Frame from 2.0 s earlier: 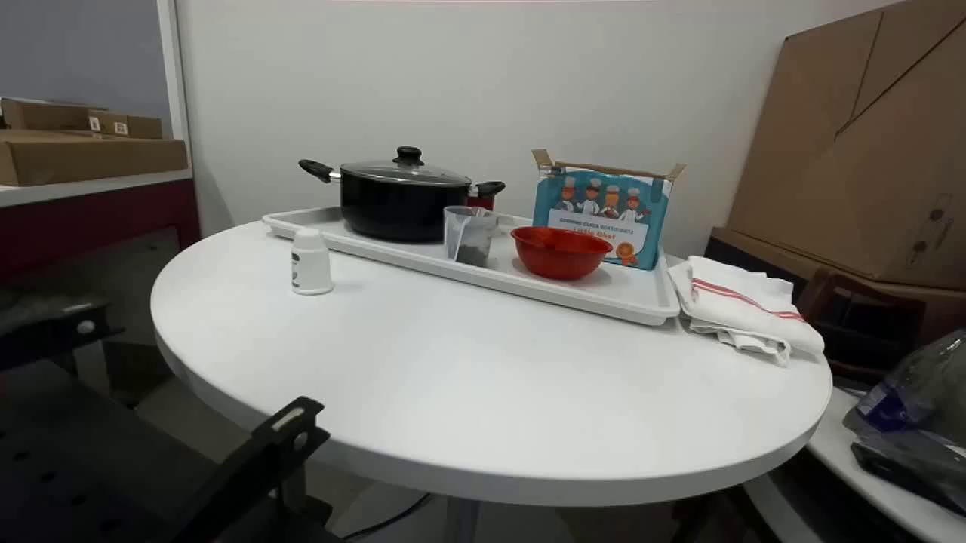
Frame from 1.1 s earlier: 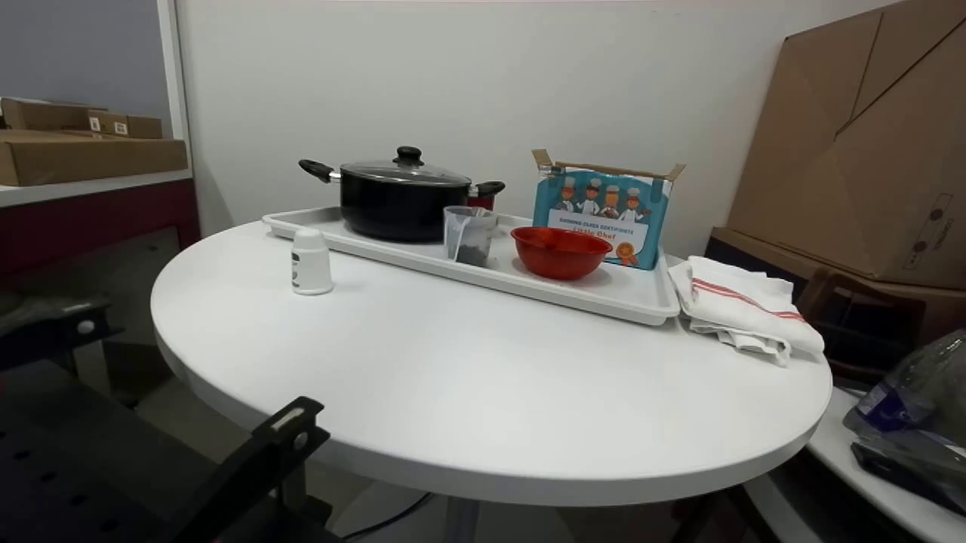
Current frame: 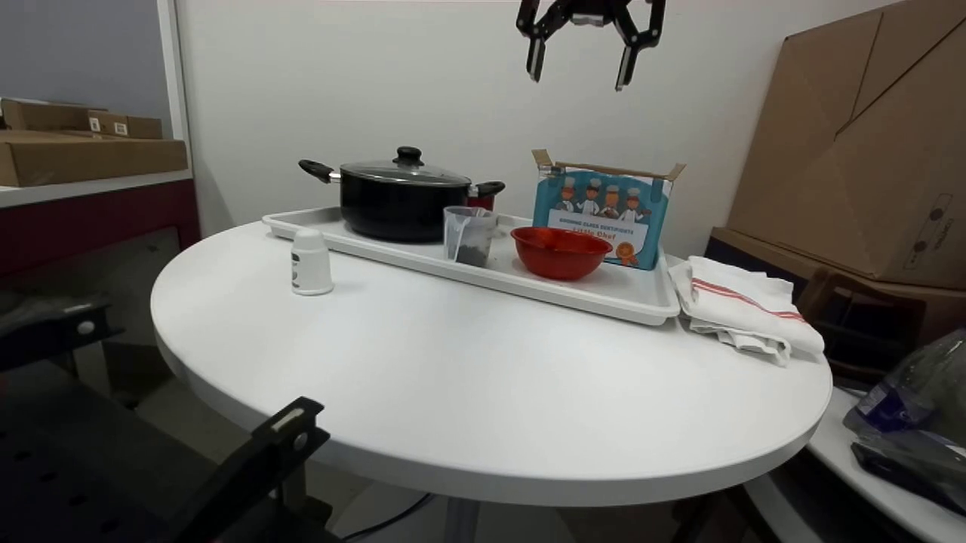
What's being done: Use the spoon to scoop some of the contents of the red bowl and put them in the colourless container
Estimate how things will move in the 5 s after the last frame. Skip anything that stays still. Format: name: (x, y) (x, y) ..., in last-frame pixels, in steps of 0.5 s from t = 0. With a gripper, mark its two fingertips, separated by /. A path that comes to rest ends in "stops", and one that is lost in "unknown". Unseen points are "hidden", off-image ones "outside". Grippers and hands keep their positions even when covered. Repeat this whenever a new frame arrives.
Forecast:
red-handled spoon: (551, 243) (551, 243) (551, 243) (551, 243) (551, 243) (551, 243) (550, 243) (548, 242) (549, 240) (559, 236) (587, 221)
gripper: (617, 89)/(539, 82) (620, 143)/(549, 134) (596, 189)/(533, 178) (585, 214)/(526, 202) (567, 229)/(509, 215) (569, 243)/(510, 229) (557, 255)/(521, 247) (549, 248)/(536, 246) (553, 242)/(540, 240) (561, 244)/(546, 241) (605, 221)/(589, 220)

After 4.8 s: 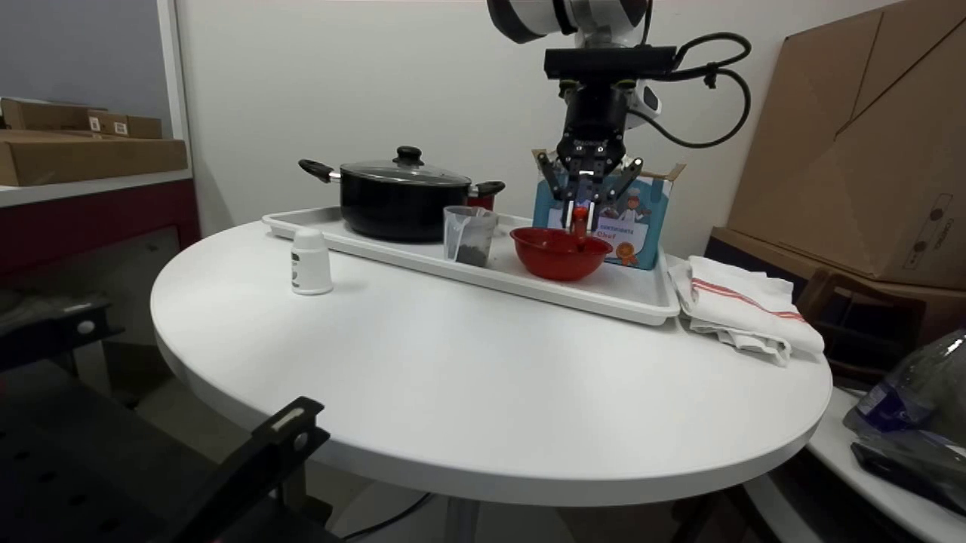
red-handled spoon: (577, 231) (602, 205) (608, 205) (609, 209) (594, 221) (566, 228) (544, 234) (531, 232) (525, 220) (533, 214) (543, 207)
red bowl: (562, 253) (562, 253) (562, 253) (562, 253) (562, 253) (557, 252) (541, 249) stops
gripper: (586, 235)/(571, 234) (621, 198)/(605, 199) (625, 188)/(611, 190) (641, 192)/(628, 194) (621, 207)/(609, 210) (590, 216)/(578, 218) (556, 234)/(542, 232) (541, 238)/(527, 234) (530, 219)/(517, 214) (535, 212)/(522, 207) (552, 217)/(539, 211)

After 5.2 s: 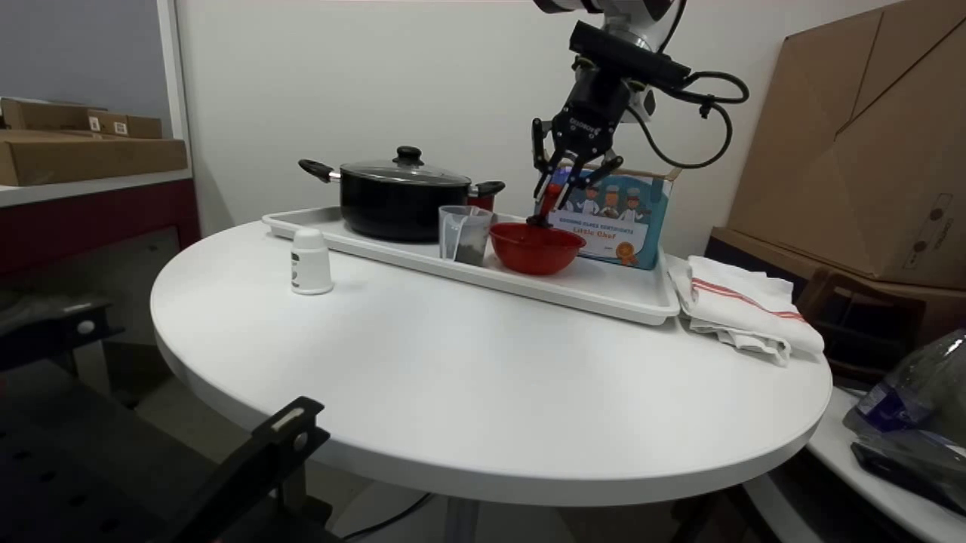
red-handled spoon: (546, 204) (536, 170) (509, 145) (487, 142) (475, 145) (475, 155) (473, 165) (477, 170) stops
gripper: (553, 213)/(540, 207) (543, 177)/(531, 171) (516, 148)/(503, 143) (492, 143)/(478, 137) (481, 146)/(466, 139) (478, 157)/(463, 150) (479, 169)/(464, 162) (485, 177)/(471, 170) (481, 175)/(467, 169) (487, 166)/(473, 159) (485, 166)/(470, 160)

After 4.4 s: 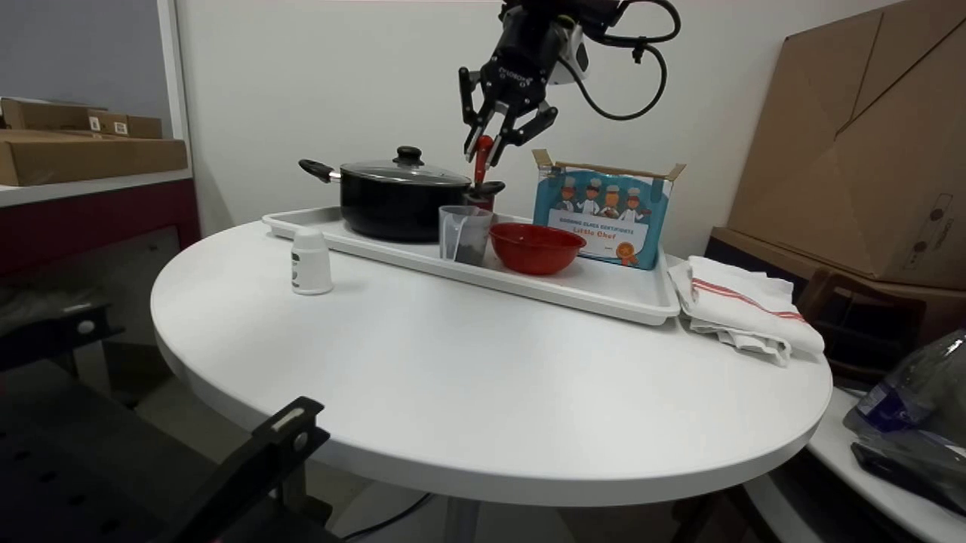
red-handled spoon: (480, 169) (480, 170) (481, 171) (481, 172) (481, 172) (481, 172) (478, 172) (470, 168) (473, 160) (487, 154) (503, 149)
gripper: (486, 167)/(472, 161) (486, 164)/(471, 158) (485, 169)/(470, 163) (491, 166)/(476, 161) (492, 165)/(477, 159) (493, 163)/(478, 158) (490, 161)/(475, 156) (483, 151)/(468, 145) (486, 140)/(470, 133) (512, 132)/(496, 126) (516, 132)/(501, 126)

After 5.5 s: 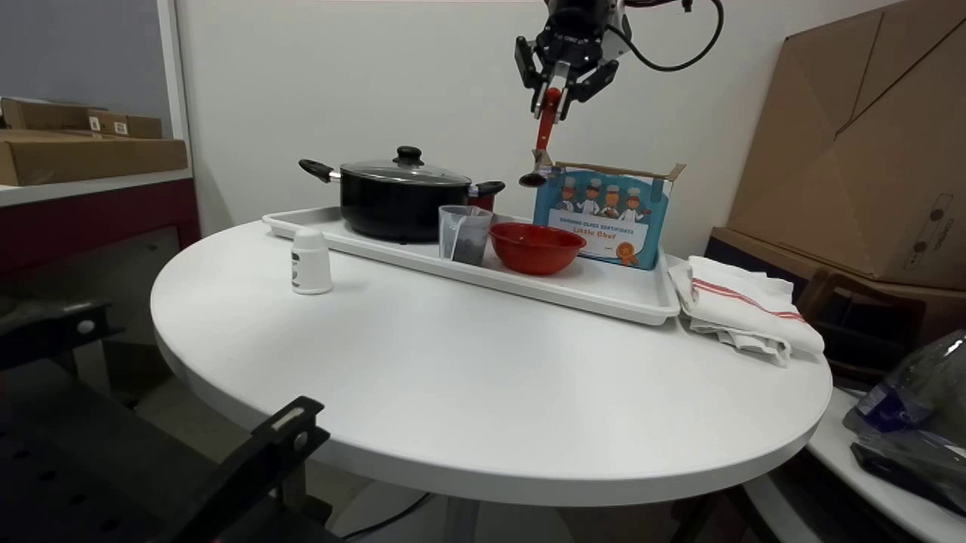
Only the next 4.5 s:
red-handled spoon: (542, 139) (565, 154) (557, 196) (556, 217) (545, 231) (536, 241) stops
gripper: (556, 120)/(541, 116) (579, 140)/(564, 137) (569, 185)/(554, 182) (568, 212)/(554, 209) (558, 228)/(545, 224) (567, 224)/(532, 215) (595, 145)/(536, 135) (599, 78)/(538, 77) (594, 43)/(528, 45) (544, 19)/(469, 15)

